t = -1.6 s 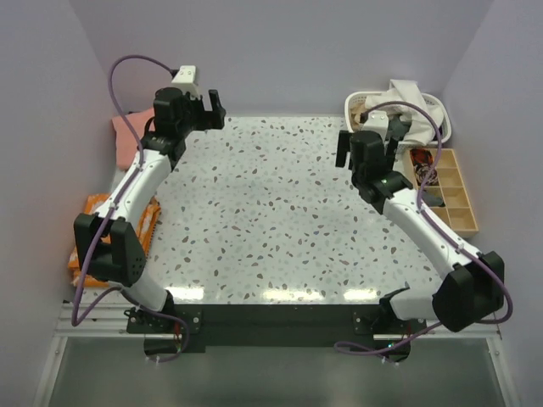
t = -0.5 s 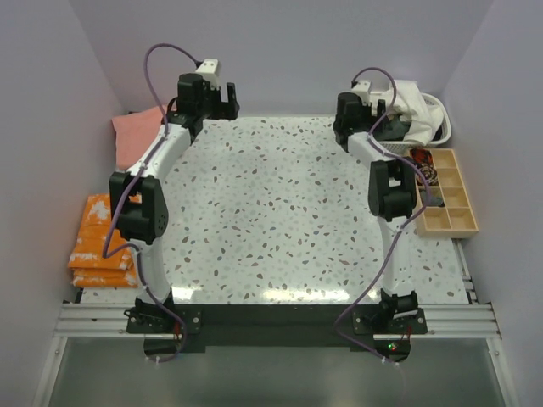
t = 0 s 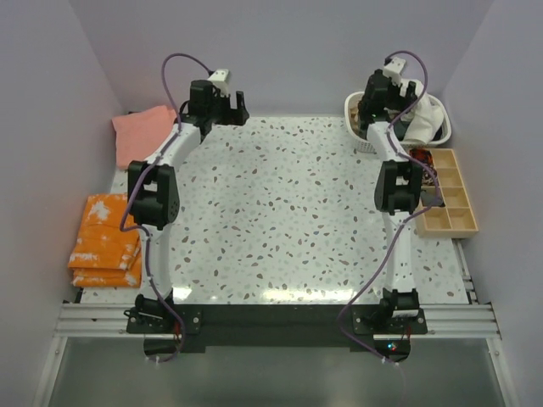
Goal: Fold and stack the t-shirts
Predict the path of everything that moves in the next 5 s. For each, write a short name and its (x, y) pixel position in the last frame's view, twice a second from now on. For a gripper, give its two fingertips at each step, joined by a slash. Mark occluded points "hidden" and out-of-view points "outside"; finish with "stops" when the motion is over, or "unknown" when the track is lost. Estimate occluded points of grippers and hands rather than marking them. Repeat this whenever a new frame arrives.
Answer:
white floral t-shirt: (413, 109) (404, 103) (395, 97) (286, 139) (242, 236) (296, 246) (310, 233) (311, 235) (312, 236) (313, 233) (312, 238)
robot's left gripper: (226, 112)/(249, 114) (229, 111)/(251, 113) (231, 113)/(253, 114) (225, 118)/(249, 119) (200, 111)/(228, 111) (228, 195)/(253, 196) (260, 248)/(282, 260) (267, 263)/(289, 279) (271, 257)/(272, 258) (224, 189)/(232, 190) (229, 219)/(258, 231)
robot's right gripper: (396, 86)/(418, 96) (408, 106)/(409, 106) (368, 99)/(370, 99) (303, 115)/(305, 113) (294, 156)/(296, 154) (325, 192)/(328, 191) (346, 178)/(348, 178) (349, 184)/(352, 184) (351, 188)/(354, 188) (353, 195)/(355, 194) (355, 207)/(357, 207)

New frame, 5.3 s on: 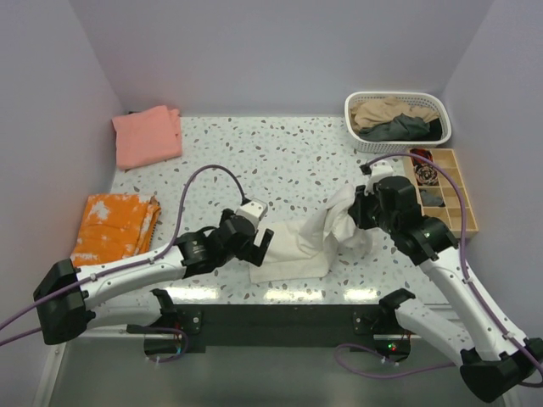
white floral t-shirt: (312, 240) (312, 240) (312, 240) (308, 240) (303, 237) (300, 232) (296, 227) (288, 223) stops
robot's left gripper: (239, 235)/(266, 248) (246, 248)/(267, 259) (250, 254)/(263, 260) (255, 248)/(255, 248) (202, 193)/(202, 193) (189, 194)/(189, 194) (203, 200)/(204, 200) (194, 188)/(225, 185) (219, 234)/(246, 237) (221, 247)/(240, 249) (229, 244)/(229, 244)
robot's right gripper: (352, 210)/(354, 209) (351, 208)/(353, 207) (351, 209)/(353, 208) (353, 209)/(355, 209) (363, 207)/(365, 206) (347, 224)/(349, 223) (335, 212)/(338, 212) (336, 187)/(356, 186) (344, 195)/(366, 195) (347, 203)/(370, 204) (348, 207)/(370, 208)

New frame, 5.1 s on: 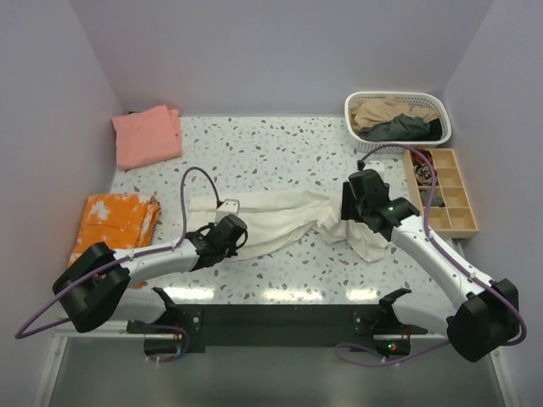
white floral t-shirt: (288, 223) (288, 223) (288, 223) (288, 223) (288, 223) (288, 223) (288, 223) (288, 223) (289, 221) (289, 221) (275, 221)
robot's left gripper: (229, 243)/(229, 243) (227, 226)/(227, 226) (222, 228)/(236, 229) (226, 241)/(232, 241) (230, 234)/(230, 234) (229, 213)/(235, 213) (229, 242)/(236, 242) (230, 242)/(240, 243) (239, 238)/(239, 238) (235, 214)/(235, 214) (215, 190)/(215, 190)

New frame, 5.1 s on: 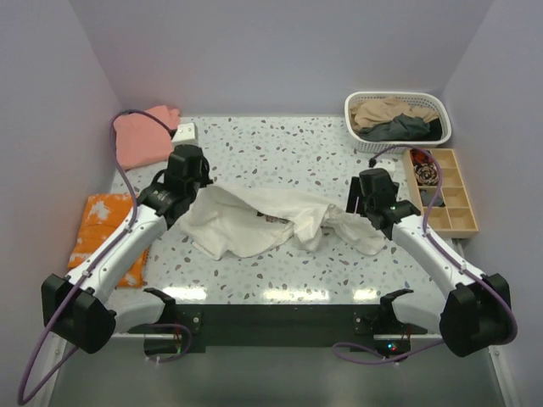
white floral t-shirt: (270, 220) (266, 222) (266, 222) (266, 222) (260, 218) (250, 211) (240, 205) (236, 208) (232, 208) (234, 208) (258, 209)
robot's left gripper: (203, 169)/(203, 169) (199, 146)/(209, 144) (203, 202)/(222, 199) (208, 197)/(220, 196) (209, 194)/(217, 193) (209, 184)/(209, 184) (192, 134)/(192, 134) (197, 140)/(197, 140) (200, 140)/(200, 140) (201, 141)/(201, 141) (191, 143)/(191, 143)
robot's right gripper: (354, 203)/(378, 206) (345, 208)/(367, 210) (346, 204)/(369, 207) (346, 205)/(369, 207) (347, 205)/(370, 208) (351, 208)/(374, 211) (347, 206)/(370, 209) (294, 216)/(313, 214) (267, 225)/(284, 221) (275, 210)/(275, 210) (338, 192)/(338, 192)

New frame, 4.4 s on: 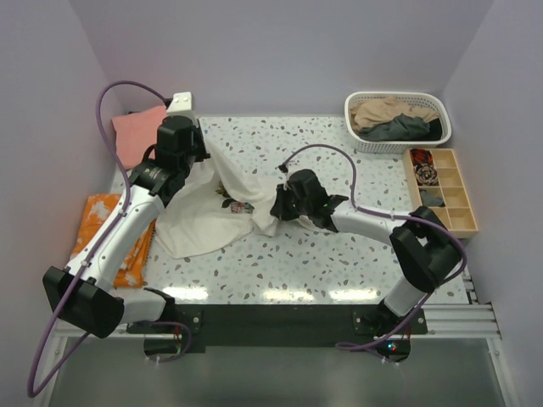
white floral t-shirt: (229, 208) (253, 208) (277, 209) (293, 236) (286, 260) (275, 248) (276, 226) (272, 207) (271, 210) (267, 212) (264, 203)
robot's left gripper: (201, 141)/(201, 141) (194, 143)/(194, 143) (161, 119)/(161, 119) (126, 163)/(126, 163) (183, 160)/(183, 160) (209, 167)/(209, 167) (207, 149)/(207, 149) (208, 143)/(208, 143) (206, 149)/(206, 149) (198, 139)/(198, 139) (171, 139)/(196, 137)
robot's right gripper: (272, 212)/(272, 212) (323, 193)/(323, 193) (398, 189)/(398, 189) (456, 213)/(456, 213) (387, 172)/(387, 172) (348, 169)/(348, 169) (333, 137)/(333, 137) (329, 136)/(329, 136) (327, 155)/(327, 155) (323, 178)/(323, 178) (305, 130)/(313, 131)

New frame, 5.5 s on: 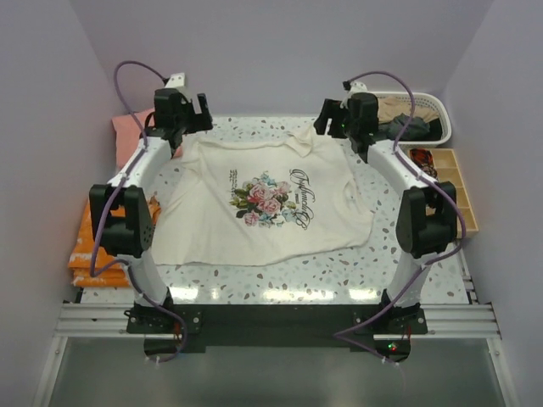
white floral t-shirt: (264, 202) (264, 202) (262, 217) (260, 234) (259, 246) stops
robot's left gripper: (185, 123)/(211, 118) (232, 185)/(253, 182) (226, 214)/(250, 212) (211, 221)/(238, 218) (224, 201)/(250, 198) (228, 209)/(252, 207) (221, 206)/(245, 203) (226, 204)/(250, 201) (225, 198)/(250, 195) stops
robot's right gripper: (315, 124)/(334, 126) (319, 183)/(336, 186) (306, 232)/(322, 232) (324, 220)/(349, 221) (318, 192)/(341, 194) (317, 182)/(337, 186) (329, 176)/(348, 182) (319, 162)/(338, 166) (282, 151)/(303, 146) (290, 163)/(308, 154) (289, 167)/(306, 157)

